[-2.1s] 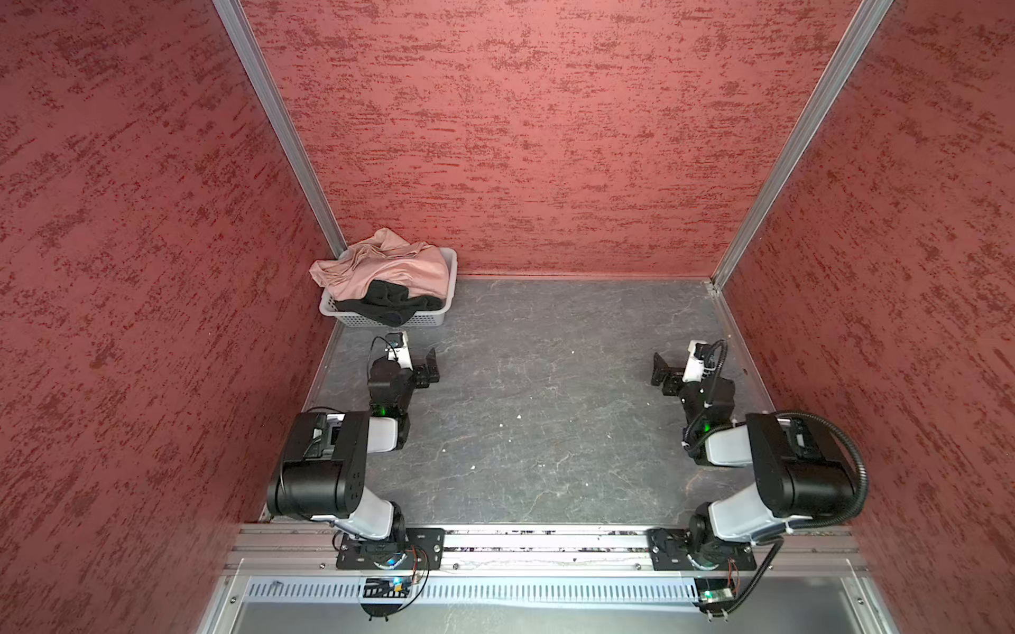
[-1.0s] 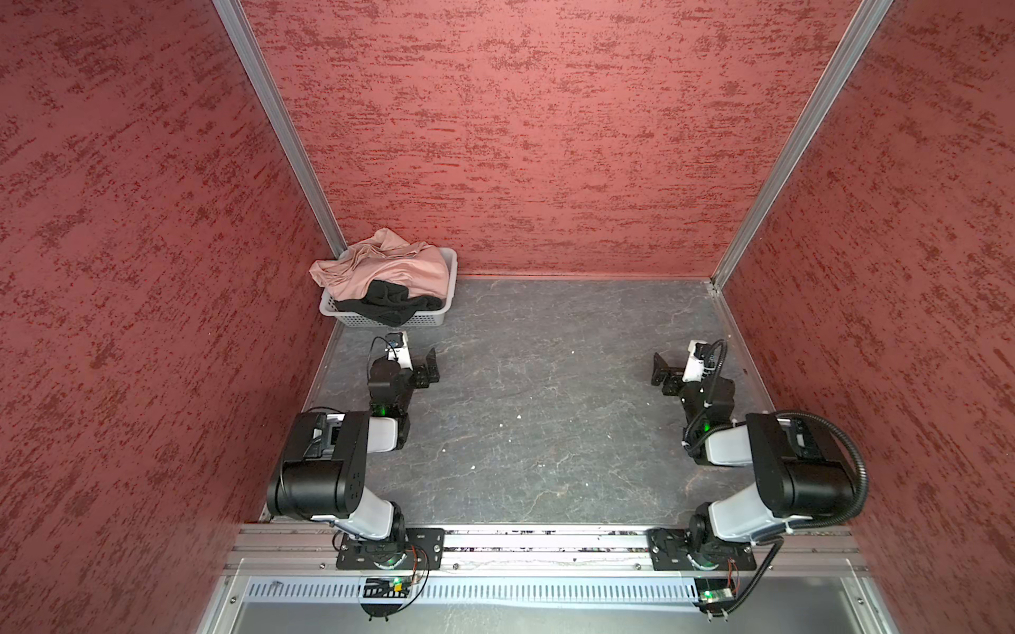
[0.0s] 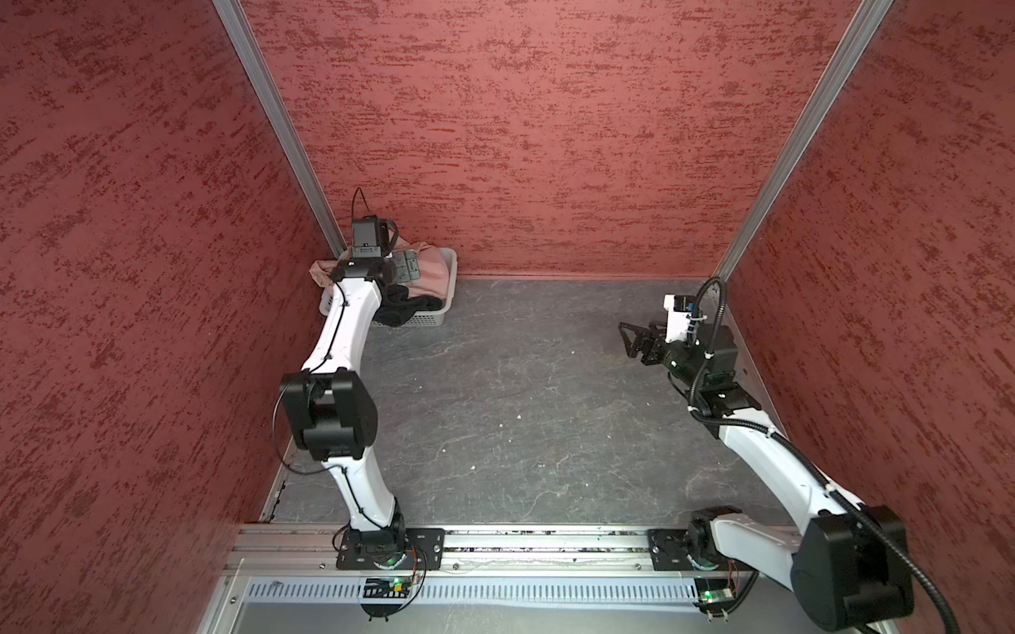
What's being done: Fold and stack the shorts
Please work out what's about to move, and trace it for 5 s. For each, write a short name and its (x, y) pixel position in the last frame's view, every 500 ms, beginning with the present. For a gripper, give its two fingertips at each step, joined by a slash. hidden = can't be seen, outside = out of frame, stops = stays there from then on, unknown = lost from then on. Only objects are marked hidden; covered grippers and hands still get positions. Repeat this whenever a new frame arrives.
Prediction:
pink shorts: (382, 265) (382, 265) (388, 250) (398, 223) (515, 307) (496, 368) (492, 368) (490, 368) (495, 363) (503, 371) (502, 377)
robot's left gripper: (369, 271)/(409, 264) (386, 282)/(409, 277) (388, 271)/(389, 271) (383, 189)/(384, 189) (517, 246)/(518, 247) (481, 342)/(497, 340) (445, 318)/(481, 312) (433, 355)/(470, 350) (450, 367)/(489, 373) (471, 356)/(509, 370) (477, 347)/(504, 356)
robot's right gripper: (618, 325)/(647, 323) (609, 333)/(638, 328) (605, 332)/(633, 329) (600, 331)/(628, 326) (612, 295)/(644, 288) (601, 346)/(628, 341) (530, 398)/(550, 386) (501, 382)/(513, 375) (498, 341)/(498, 341) (501, 325)/(501, 325) (502, 320)/(502, 320)

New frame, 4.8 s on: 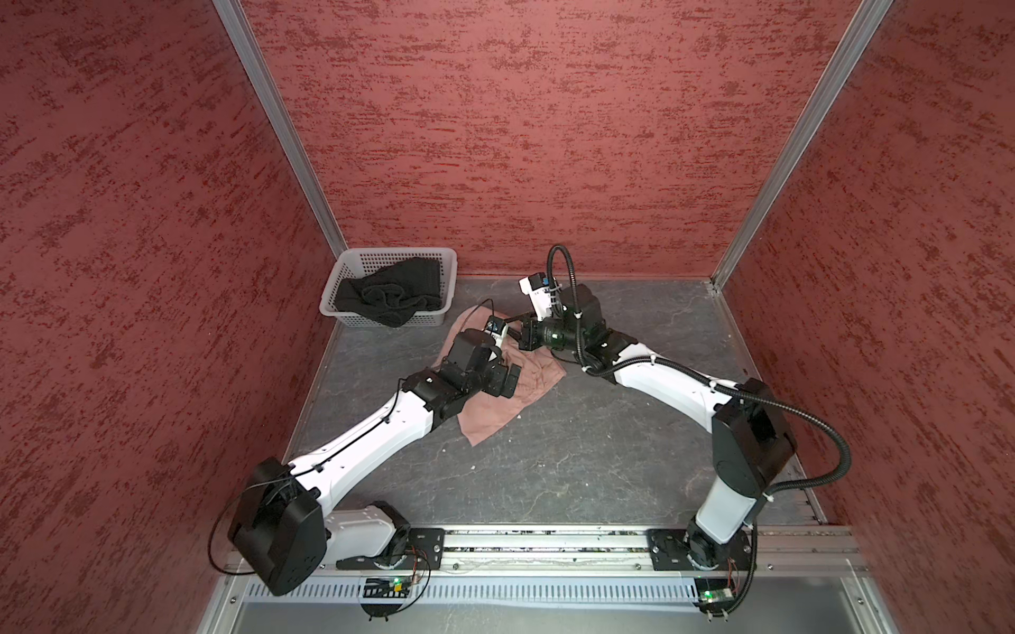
pink shorts: (498, 372) (507, 381) (550, 378) (561, 367) (564, 365) (604, 345) (680, 318) (645, 316) (627, 337) (591, 376) (561, 382)
robot's left gripper: (480, 353)/(517, 368) (487, 334)/(496, 337) (497, 357)/(531, 375) (492, 390)/(523, 404) (520, 373)/(532, 380) (574, 339)/(576, 340) (599, 332)/(600, 334) (523, 293)/(524, 294) (505, 290)/(507, 292) (487, 297)/(489, 298) (494, 299)/(495, 299)
robot's right gripper: (500, 323)/(500, 323) (512, 318)/(512, 318) (554, 289)/(555, 289) (557, 291)/(557, 291) (567, 286)/(568, 286) (640, 258)/(641, 258) (739, 197)/(740, 197) (745, 225)/(746, 225) (764, 258)/(764, 258) (711, 273)/(711, 274) (630, 286)/(630, 286)

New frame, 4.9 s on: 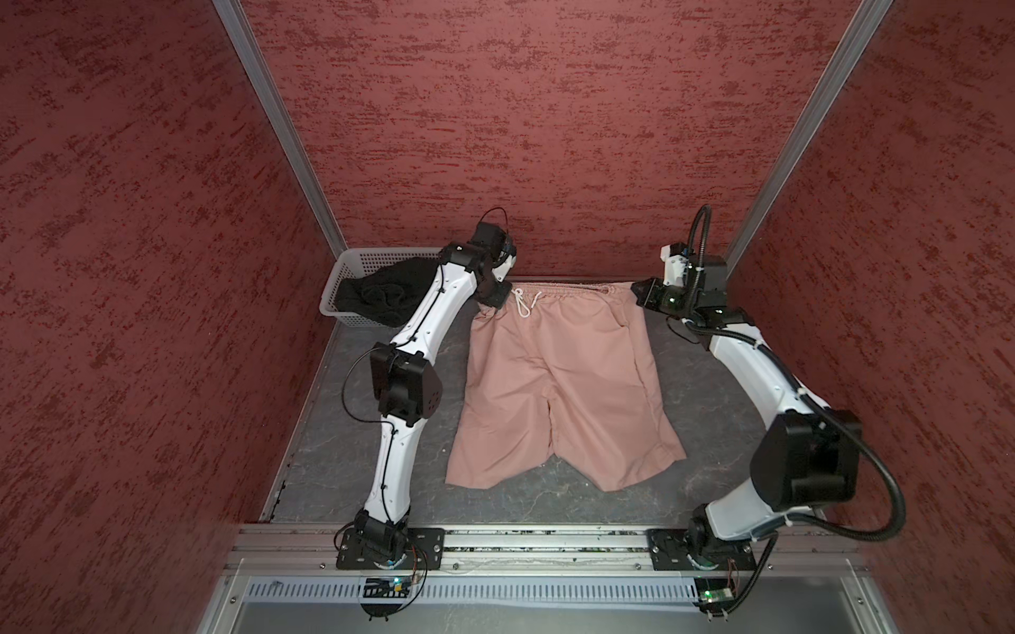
pink shorts: (561, 384) (557, 374) (557, 374) (557, 374) (552, 366) (547, 356) (547, 349) (551, 349) (554, 350) (558, 352) (562, 355)
robot's left gripper: (493, 298)/(494, 298) (458, 285)/(489, 294) (475, 291)/(510, 300) (510, 380)/(511, 380) (524, 426)/(524, 426) (600, 408)/(613, 413) (471, 400)/(508, 401) (477, 439)/(501, 435) (514, 457)/(516, 457) (546, 450)/(550, 450) (519, 434)/(554, 434)
robot's right gripper: (635, 286)/(635, 286) (610, 279)/(626, 285) (623, 303)/(644, 311) (617, 365)/(639, 374) (599, 327)/(618, 336) (574, 290)/(594, 295) (620, 371)/(644, 380) (582, 427)/(600, 436) (575, 406)/(588, 414) (605, 400)/(617, 410) (596, 404)/(599, 406)

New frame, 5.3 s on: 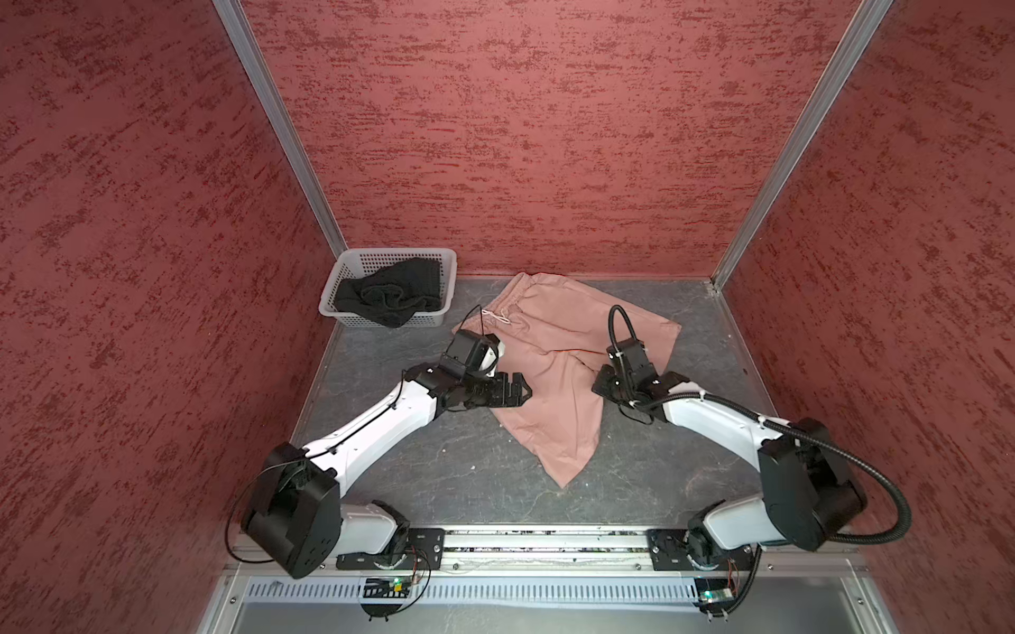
robot's left gripper: (496, 395)/(530, 393) (485, 377)/(516, 373) (480, 373)/(510, 368) (477, 367)/(507, 362) (461, 361)/(493, 356) (456, 342)/(489, 338) (455, 341)/(487, 337) (450, 347)/(483, 343) (446, 355)/(480, 351) (496, 306)/(526, 311) (477, 344)/(508, 346)
robot's right gripper: (600, 384)/(600, 385) (564, 399)/(581, 399) (593, 391)/(613, 398) (598, 411)/(616, 419) (615, 405)/(615, 405) (633, 407)/(649, 414) (595, 397)/(614, 405) (606, 404)/(607, 405) (632, 413)/(649, 418) (644, 365)/(666, 375) (644, 361)/(665, 373)

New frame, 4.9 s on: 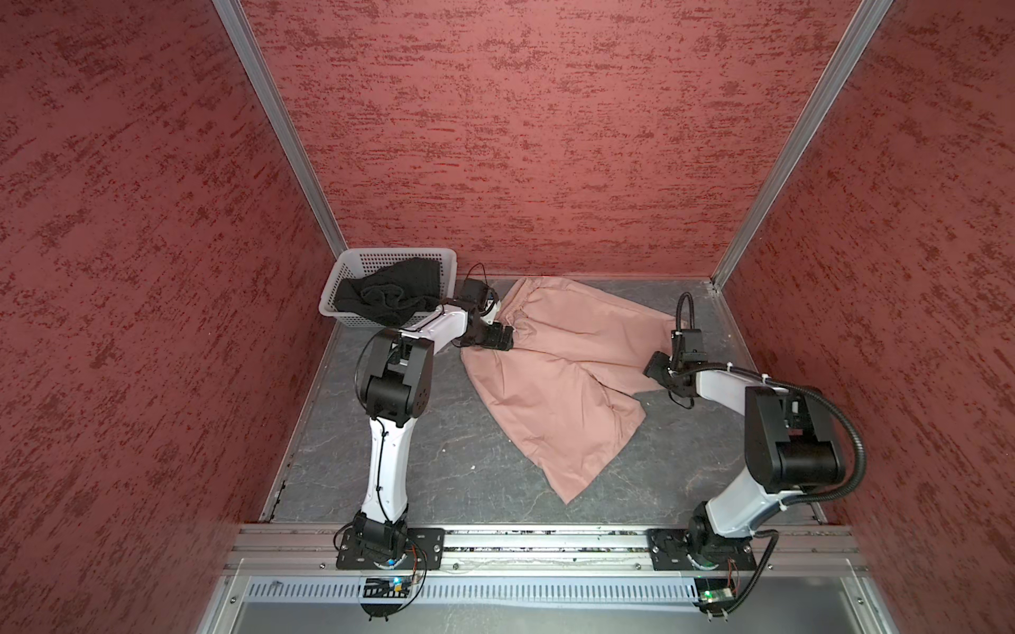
pink shorts: (571, 368) (566, 368) (561, 368) (561, 368) (561, 368) (562, 368) (563, 367) (563, 365) (563, 361) (559, 358) (543, 358)
robot's left gripper: (482, 341)/(511, 345) (471, 372)/(503, 370) (453, 331)/(489, 329) (426, 379)/(457, 364) (430, 390)/(460, 374) (437, 395)/(467, 379) (445, 398)/(471, 385) (454, 391)/(471, 379) (459, 381)/(461, 380) (458, 374)/(459, 374) (437, 387)/(438, 386)
robot's right gripper: (647, 367)/(668, 379) (628, 325)/(646, 337) (623, 291)/(645, 299) (573, 453)/(601, 446) (612, 492)/(642, 486) (629, 475)/(639, 475) (634, 471)/(635, 471) (627, 464)/(628, 464) (633, 459)/(634, 459) (636, 446)/(637, 446) (657, 398)/(658, 398)

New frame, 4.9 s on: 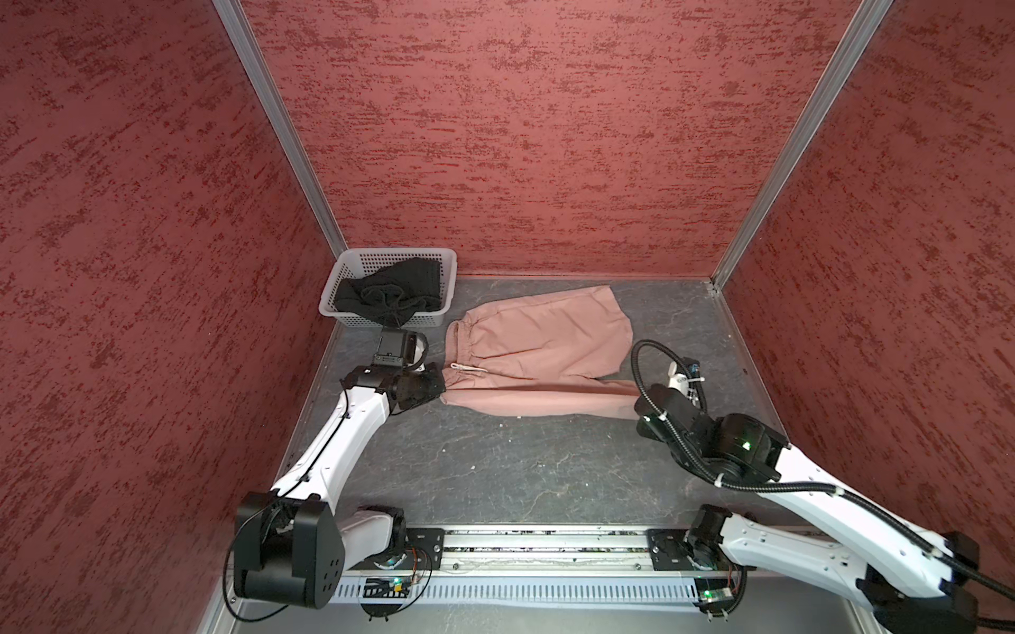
pink shorts: (542, 355) (544, 369) (543, 366) (534, 360) (530, 356) (525, 352) (522, 350) (523, 352) (552, 368) stops
robot's left gripper: (440, 387)/(441, 386) (428, 390)/(429, 390) (426, 386)/(427, 385) (427, 364)/(428, 363) (425, 340)/(426, 340) (405, 340)/(440, 330) (390, 346)/(423, 329) (401, 385)/(432, 365) (412, 386)/(444, 367) (424, 338)/(457, 332) (432, 339)/(462, 336)
robot's right gripper: (653, 406)/(654, 406) (669, 374)/(670, 374) (642, 327)/(642, 327) (614, 303)/(615, 303) (600, 297)/(601, 296) (593, 306)/(615, 302) (597, 361)/(623, 364) (600, 371)/(604, 372) (632, 393)/(644, 398) (632, 349)/(653, 355) (620, 327)/(636, 330)

